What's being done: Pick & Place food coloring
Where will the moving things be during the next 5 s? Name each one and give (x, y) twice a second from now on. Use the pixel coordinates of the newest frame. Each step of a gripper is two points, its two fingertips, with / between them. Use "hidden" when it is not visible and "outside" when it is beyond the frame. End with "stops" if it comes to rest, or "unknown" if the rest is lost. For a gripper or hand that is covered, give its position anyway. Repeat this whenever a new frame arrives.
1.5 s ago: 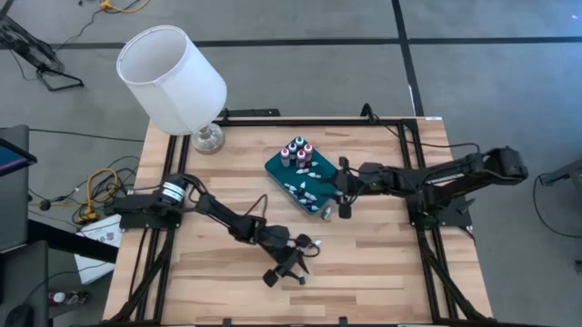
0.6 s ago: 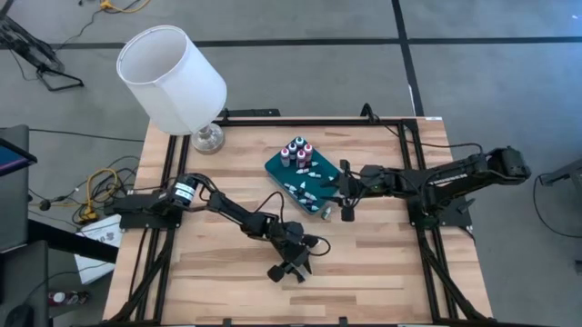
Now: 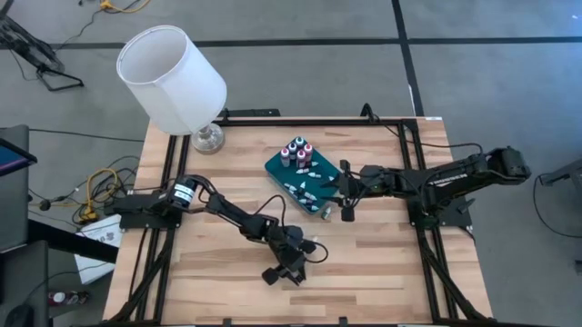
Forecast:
small food coloring bottle: hidden hidden hidden hidden hidden (311, 205) hidden hidden hidden hidden (294, 178)
robot's left gripper: (305, 280)/(298, 285) (305, 277)/(299, 282) (304, 277)/(301, 280) (305, 278)/(302, 281) (308, 258)/(305, 262) (308, 210)/(307, 215) (306, 180)/(306, 185) (305, 173)/(305, 177) (305, 174)/(305, 179) (305, 172)/(305, 181) (293, 197)/(291, 206)
robot's right gripper: (320, 197)/(319, 188) (320, 198)/(319, 188) (320, 198)/(320, 189) (320, 198)/(320, 189) (321, 198)/(320, 189) (325, 204)/(324, 195) (335, 226)/(333, 216) (337, 235)/(335, 225) (334, 236)/(333, 226) (334, 237)/(333, 226) (320, 243)/(321, 233)

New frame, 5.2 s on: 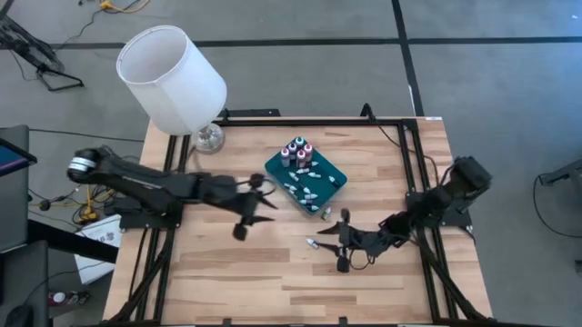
small food coloring bottle: (313, 243) (313, 243) (313, 243) (313, 243) (313, 244) (316, 245) (316, 246) (316, 245) (315, 257) (307, 238) (308, 195)
robot's left gripper: (279, 209)/(276, 218) (243, 218)/(240, 228) stops
robot's right gripper: (316, 243)/(317, 234) (308, 245)/(310, 236) (309, 245)/(310, 236) (306, 249)/(307, 241) (308, 248)/(309, 240) (312, 250)/(313, 243) (315, 251)/(316, 244) (316, 250)/(317, 246) (313, 259)/(313, 255) (302, 247)/(302, 242) (306, 193)/(307, 188)

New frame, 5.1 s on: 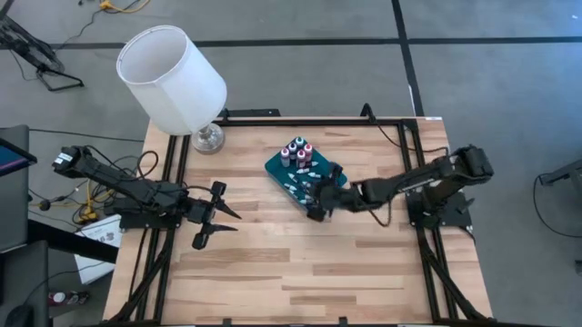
robot's right gripper: (306, 187)/(307, 183) (306, 182)/(308, 178) (306, 182)/(308, 177) (306, 180)/(312, 169) (319, 214)/(321, 202) (322, 221)/(325, 212) (320, 218)/(324, 212) (320, 213)/(324, 208) (320, 214)/(324, 209) (322, 219)/(326, 214) (319, 227)/(321, 221)

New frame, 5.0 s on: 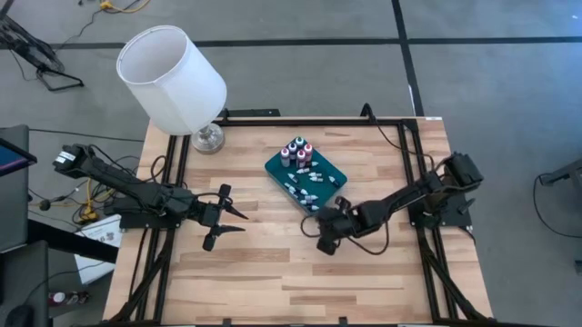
robot's right gripper: (319, 227)/(321, 221) (325, 229)/(328, 219) (334, 229)/(337, 216) (334, 228)/(336, 219) (333, 226)/(335, 221) (333, 229)/(334, 224) (331, 230)/(332, 226) (321, 236)/(321, 232) (307, 226)/(306, 222) (317, 180)/(318, 176) (311, 183)/(313, 178)

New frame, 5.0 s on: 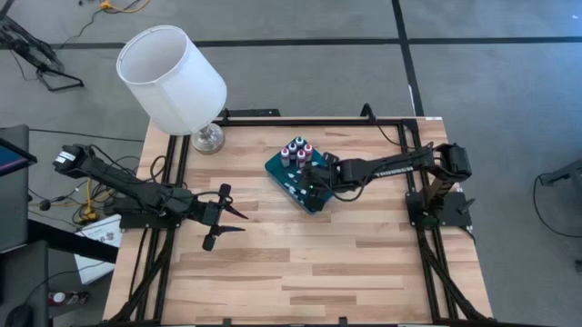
robot's left gripper: (249, 219)/(246, 229) (248, 220)/(245, 230) (249, 201)/(249, 211) (248, 188)/(249, 199) (243, 167)/(244, 176) (236, 151)/(240, 159) (238, 162)/(239, 171) (230, 170)/(231, 179) (226, 180)/(225, 190) (226, 185)/(225, 195) (227, 186)/(227, 196)
robot's right gripper: (311, 183)/(313, 178) (305, 186)/(308, 174) (313, 176)/(316, 161) (346, 186)/(347, 169) (354, 181)/(356, 165) (351, 190)/(351, 174) (354, 190)/(353, 175) (361, 186)/(361, 171) (361, 194)/(361, 180) stops

